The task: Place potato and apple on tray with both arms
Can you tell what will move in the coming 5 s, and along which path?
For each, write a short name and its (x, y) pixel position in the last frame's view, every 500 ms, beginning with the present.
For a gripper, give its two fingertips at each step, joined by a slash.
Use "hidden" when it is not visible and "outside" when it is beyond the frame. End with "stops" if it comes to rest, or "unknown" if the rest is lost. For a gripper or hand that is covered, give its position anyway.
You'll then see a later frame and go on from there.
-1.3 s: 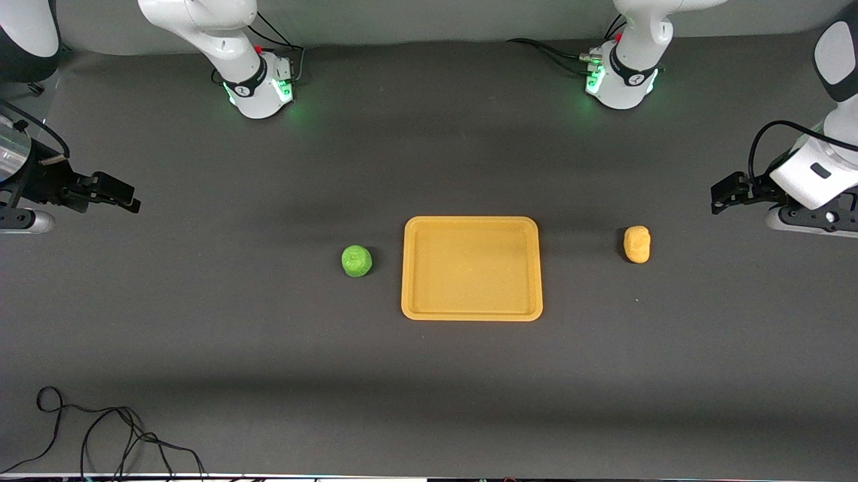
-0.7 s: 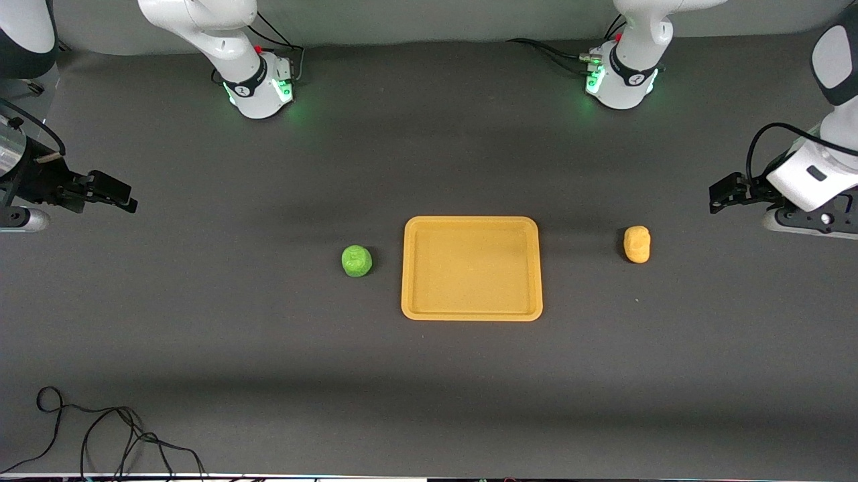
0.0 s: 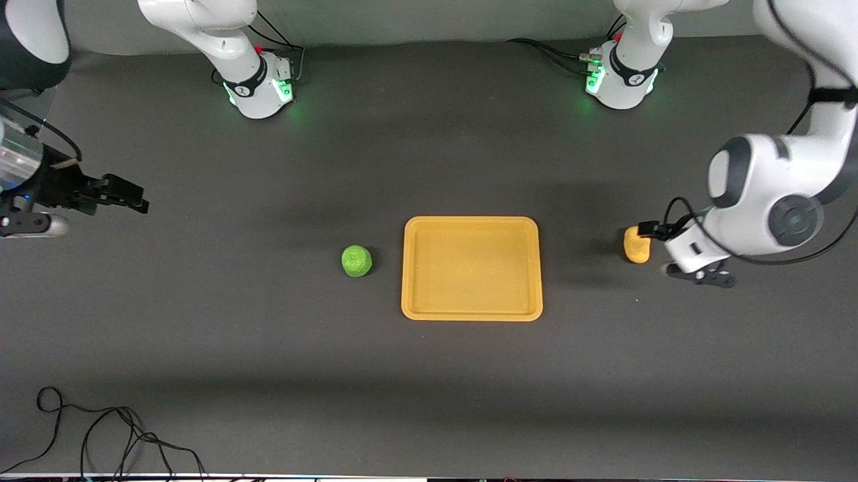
green apple: (357, 261) (357, 261) (357, 261) (357, 261) (357, 261) (356, 262) (354, 264) (332, 263) (305, 252) (320, 239) (402, 222)
yellow potato: (637, 244) (636, 241) (636, 240) (623, 246) (603, 259) hidden hidden hidden hidden (520, 276) (520, 276)
robot's left gripper: (644, 233)/(684, 240) (612, 233)/(646, 240) (618, 233)/(652, 242) (618, 232)/(646, 239) (610, 255)/(632, 258) (533, 263)/(555, 262) (509, 268)/(529, 268) (511, 269)/(537, 270) (522, 261)/(552, 261) (597, 258)/(643, 256) (694, 226)/(749, 233)
robot's right gripper: (99, 210)/(146, 209) (205, 212)/(250, 212) (310, 187)/(353, 188) (316, 218)/(355, 220) (334, 254)/(369, 256) (334, 264)/(367, 265) (343, 265)/(367, 266) (325, 268)/(352, 269) (279, 246)/(311, 249) (294, 237)/(326, 240) (399, 222)/(431, 227)

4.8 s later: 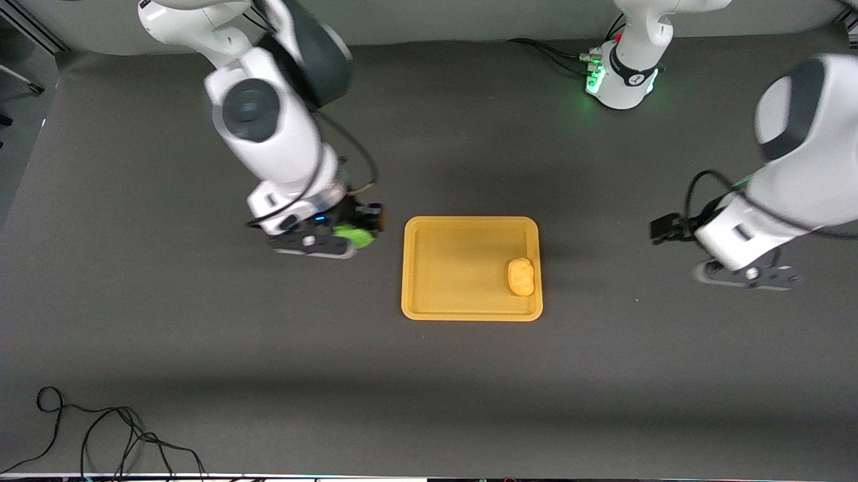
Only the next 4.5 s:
green apple: (353, 233) (454, 216) (467, 249) (469, 261) stops
robot's left gripper: (657, 240)/(709, 244) (710, 220)/(767, 228) (738, 216)/(795, 225) (755, 211)/(814, 216) (807, 188)/outside (777, 182)/(840, 186) (775, 181)/(839, 185) (772, 176)/(834, 180) (766, 177)/(827, 182) (765, 177)/(826, 183)
robot's right gripper: (343, 230)/(376, 233) (441, 216)/(472, 222) (450, 254)/(477, 259) (453, 264)/(478, 269) (455, 263)/(482, 267) (439, 256)/(478, 265) (340, 238)/(388, 246) (195, 231)/(245, 232) (98, 223)/(146, 223) (82, 217)/(131, 216)

